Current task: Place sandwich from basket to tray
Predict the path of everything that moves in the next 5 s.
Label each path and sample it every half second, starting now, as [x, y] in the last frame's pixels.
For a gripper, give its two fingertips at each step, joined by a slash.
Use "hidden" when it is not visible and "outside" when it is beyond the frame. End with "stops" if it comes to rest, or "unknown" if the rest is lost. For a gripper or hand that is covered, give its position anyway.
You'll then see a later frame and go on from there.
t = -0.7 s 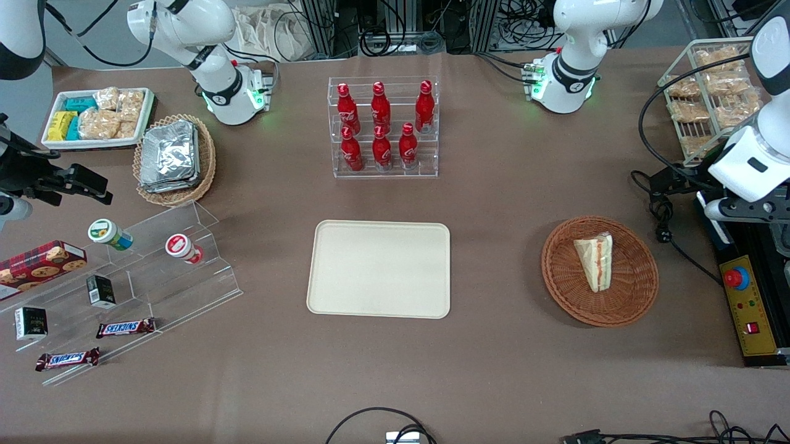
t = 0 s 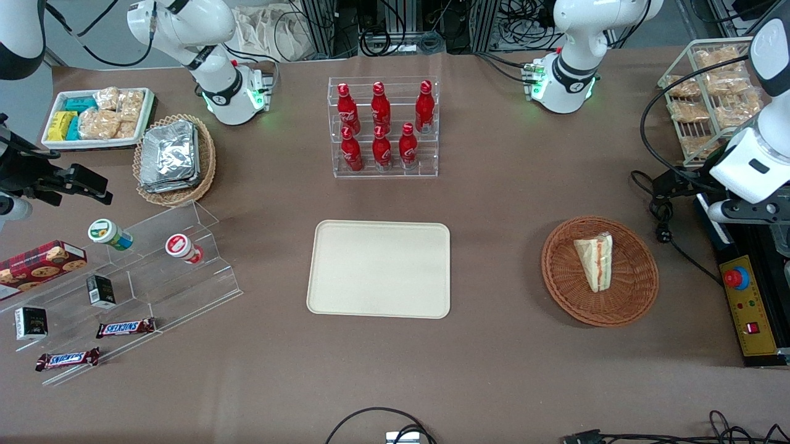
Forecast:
wrapped triangular sandwich: [595, 260] [595, 260] [595, 260] [595, 260] [595, 260] [595, 260] [594, 262] [602, 262] [607, 254] [569, 249] [514, 258]
gripper: [656, 201]/[706, 202] [656, 201]/[706, 201] [646, 210]/[694, 207] [604, 238]/[639, 228] [586, 245]/[618, 235] [578, 251]/[609, 243] [582, 252]/[603, 246] [594, 251]/[601, 249] [612, 237]/[619, 236] [571, 225]/[578, 224] [478, 224]/[485, 224]

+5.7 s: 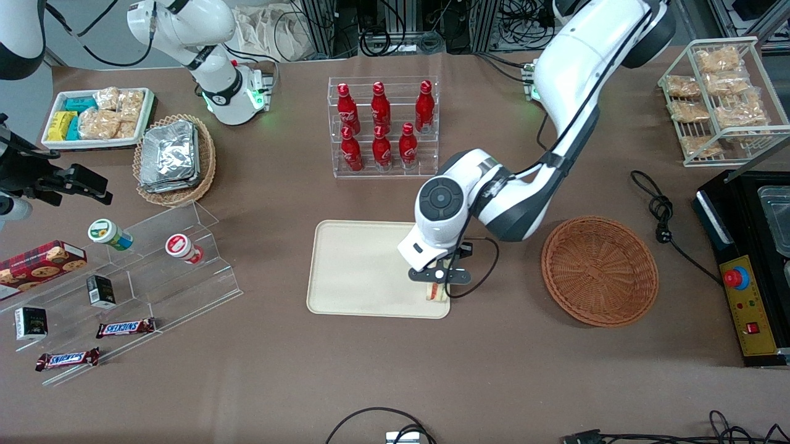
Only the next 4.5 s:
gripper: [440, 258]/[446, 258] [426, 263]/[432, 263] [421, 265]/[441, 266] [415, 266]/[448, 266] [415, 267]/[448, 267] [419, 265]/[452, 265] [434, 271]/[471, 268] [510, 269]/[553, 262] [609, 234]/[657, 230] [641, 209]/[692, 208]

